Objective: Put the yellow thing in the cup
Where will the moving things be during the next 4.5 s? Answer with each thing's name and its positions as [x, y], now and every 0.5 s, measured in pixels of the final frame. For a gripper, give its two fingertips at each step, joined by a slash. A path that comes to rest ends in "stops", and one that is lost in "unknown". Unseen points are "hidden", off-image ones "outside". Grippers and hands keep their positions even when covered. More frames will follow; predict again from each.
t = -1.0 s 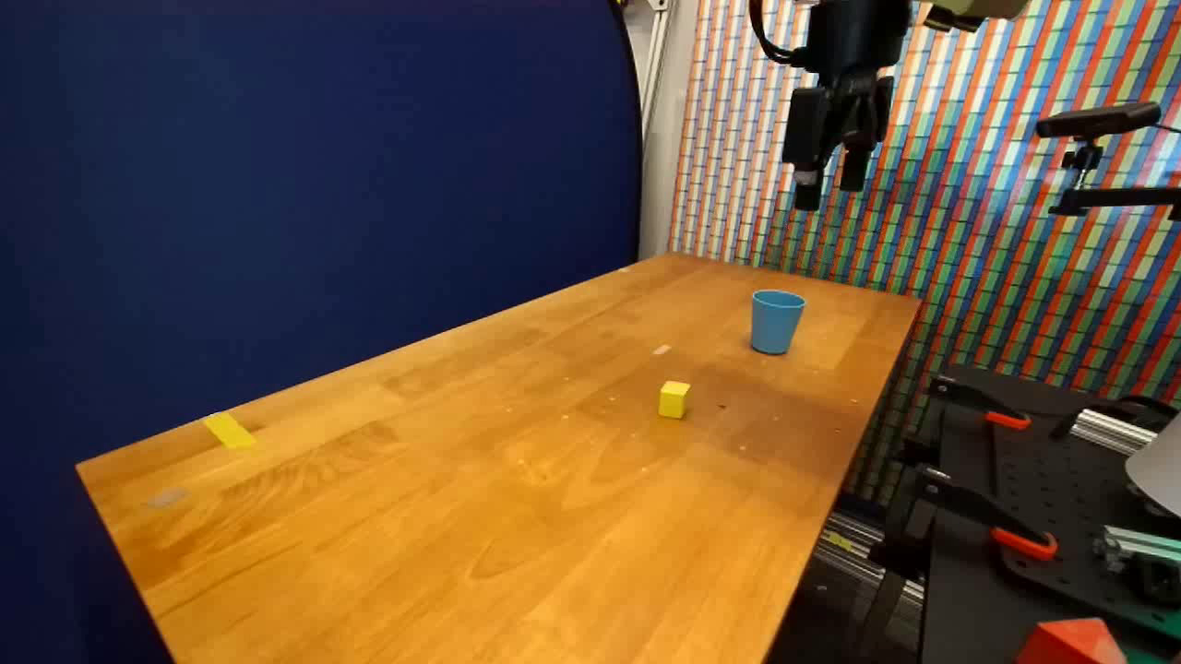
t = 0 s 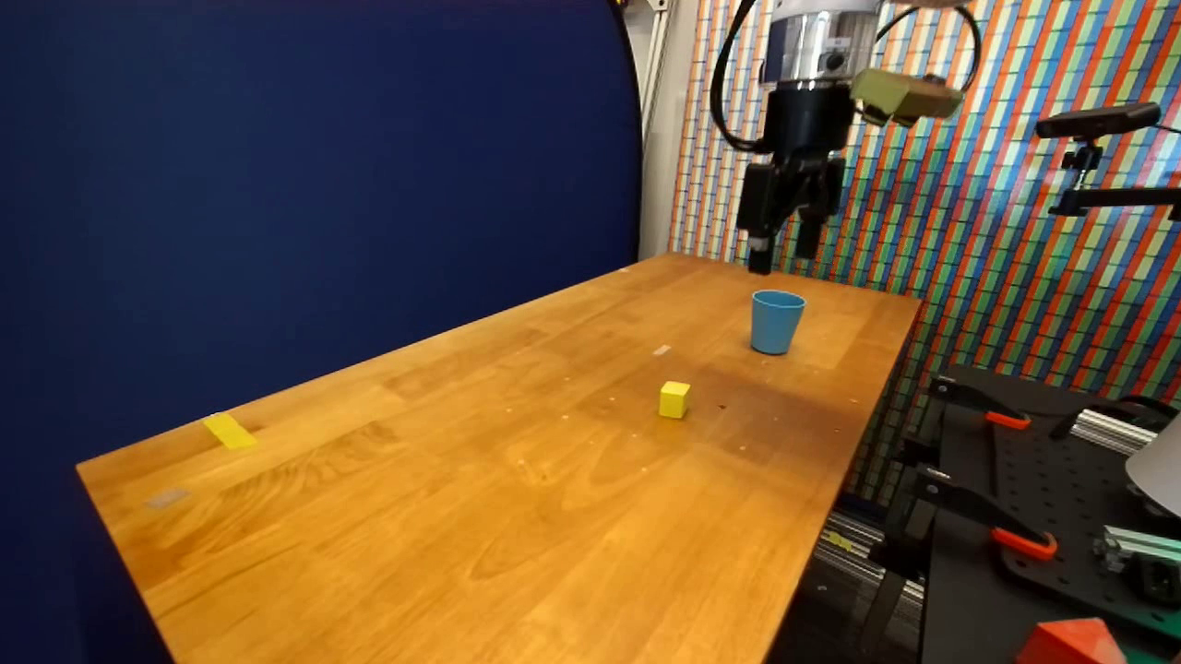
yellow cube: [674, 400] [674, 400] [674, 400] [674, 400] [688, 374] [709, 334] [731, 295] [757, 266] [772, 269] hidden
gripper: [801, 259]/[759, 274] [735, 359]/[700, 381] [692, 382]/[662, 411] [671, 398]/[650, 419] [683, 406]/[665, 422] [704, 394]/[687, 404] [733, 308]/[712, 312] [762, 268]/[741, 268] [782, 274]/[760, 273] [789, 287]/[751, 284]

